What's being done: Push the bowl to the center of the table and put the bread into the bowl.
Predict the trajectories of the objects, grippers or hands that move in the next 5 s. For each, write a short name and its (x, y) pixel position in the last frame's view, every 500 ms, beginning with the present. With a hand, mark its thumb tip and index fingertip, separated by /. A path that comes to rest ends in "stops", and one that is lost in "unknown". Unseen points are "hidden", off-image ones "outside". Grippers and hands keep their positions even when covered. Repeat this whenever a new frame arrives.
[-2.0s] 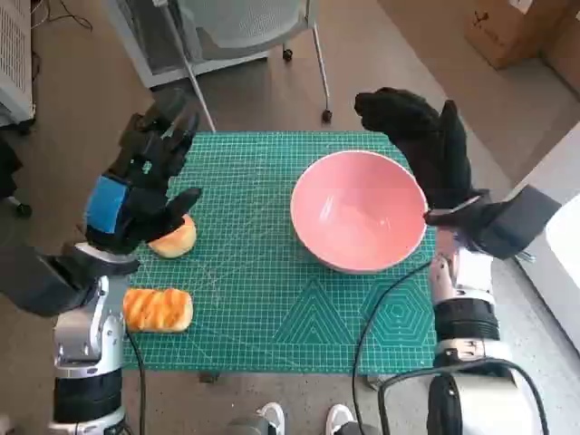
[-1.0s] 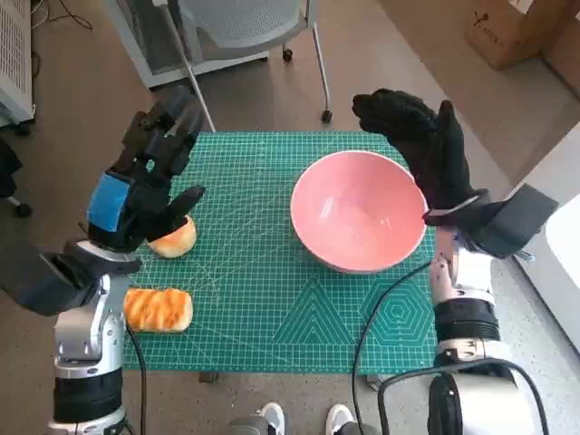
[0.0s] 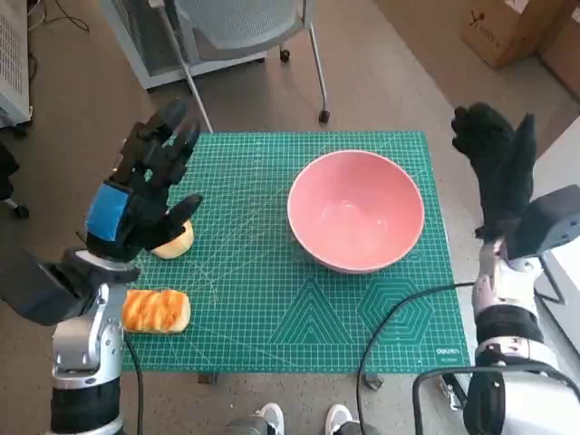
pink bowl: (358, 212) (358, 212) (347, 215) (316, 227) (295, 234) (284, 239) (275, 242) stops
left robot hand: (198, 198)/(196, 123) (194, 201)/(191, 127) (185, 208)/(180, 133) (172, 216)/(165, 140) (163, 223)/(154, 147) (156, 228)/(144, 153) (149, 237)/(134, 158) (144, 258)/(120, 158) (140, 311)/(132, 199) (140, 343)/(157, 240) (145, 343)/(166, 251)
right robot hand: (529, 117)/(458, 112) (490, 138)/(433, 142) (448, 151)/(398, 161) (406, 154)/(356, 167) (389, 144)/(336, 156) (388, 127)/(331, 136) (397, 110)/(332, 116) (442, 100)/(359, 95) (456, 97)/(366, 89) (448, 95)/(361, 90) (445, 95)/(359, 91)

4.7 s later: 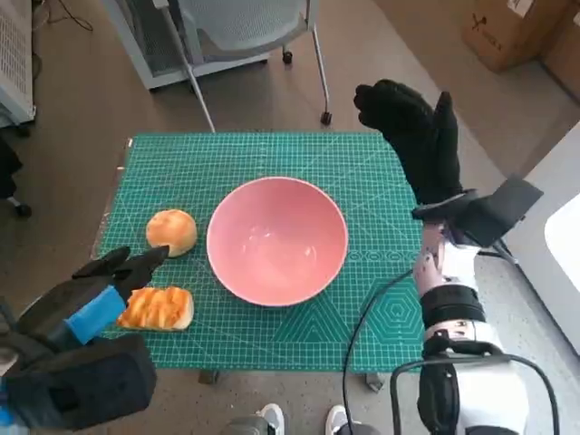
long striped bread: (152, 310) (152, 310) (152, 310) (152, 310) (155, 311) (155, 301) (151, 273) (154, 209) (219, 202) (260, 205) (265, 219)
left robot hand: (140, 344)/(166, 250) (147, 342)/(166, 252) (154, 339)/(167, 255) (158, 337)/(172, 269) (158, 334)/(173, 279) (153, 321)/(173, 273) (142, 294)/(171, 243) (136, 230)/(173, 179) (199, 219)/(244, 178) (241, 216)/(291, 185) (245, 227)/(295, 200)
right robot hand: (445, 94)/(359, 91) (445, 96)/(359, 92) (445, 97)/(359, 92) (445, 95)/(359, 92) (446, 95)/(359, 92) (446, 95)/(360, 92) (445, 96)/(359, 93) (445, 96)/(358, 93) (446, 106)/(360, 102) (448, 113)/(364, 107) (450, 114)/(366, 108)

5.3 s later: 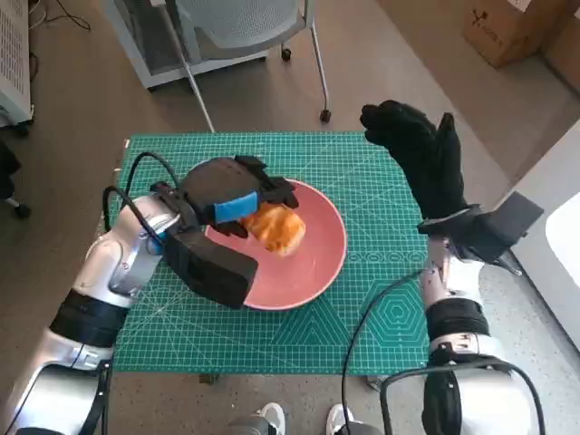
long striped bread: (266, 223) (258, 260) (267, 256) (274, 250) (280, 243) (286, 237) stops
left robot hand: (245, 235)/(295, 204) (241, 228)/(295, 178) (203, 218)/(245, 146) (182, 237)/(217, 163) (160, 255)/(189, 181) (139, 274)/(160, 198) (165, 261)/(180, 190) (179, 254)/(199, 188) (179, 253)/(195, 199) (175, 252)/(190, 203) (166, 249)/(185, 204)
right robot hand: (448, 116)/(364, 110) (443, 116)/(361, 111) (435, 116)/(353, 112) (435, 114)/(353, 111) (436, 112)/(352, 110) (436, 110)/(352, 109) (444, 109)/(360, 108) (456, 106)/(370, 105) (457, 105)/(370, 104) stops

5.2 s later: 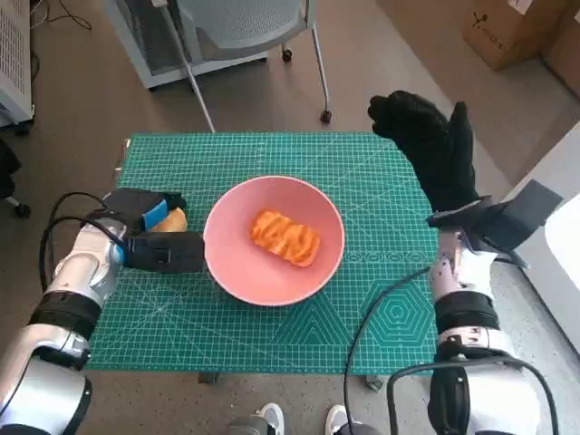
round bread bun: (164, 227) (166, 212) (193, 187) (220, 181) (246, 203) (268, 225) (272, 248) (272, 266) (262, 266) (262, 261) (261, 258)
left robot hand: (161, 247)/(183, 205) (160, 232)/(183, 193) (180, 207)/(213, 165) (202, 199)/(242, 157) (227, 218)/(270, 182) (248, 235)/(292, 198) (249, 243)/(289, 184) (242, 245)/(269, 164) (204, 226)/(183, 121) (177, 222)/(156, 129) (164, 221)/(147, 137)
right robot hand: (460, 104)/(373, 101) (462, 103)/(374, 100) (459, 104)/(372, 101) (457, 106)/(371, 103) (458, 109)/(372, 105) (459, 112)/(372, 107) (459, 111)/(372, 106) (459, 109)/(372, 104) (458, 103)/(368, 97) (454, 100)/(361, 93) (451, 99)/(355, 91)

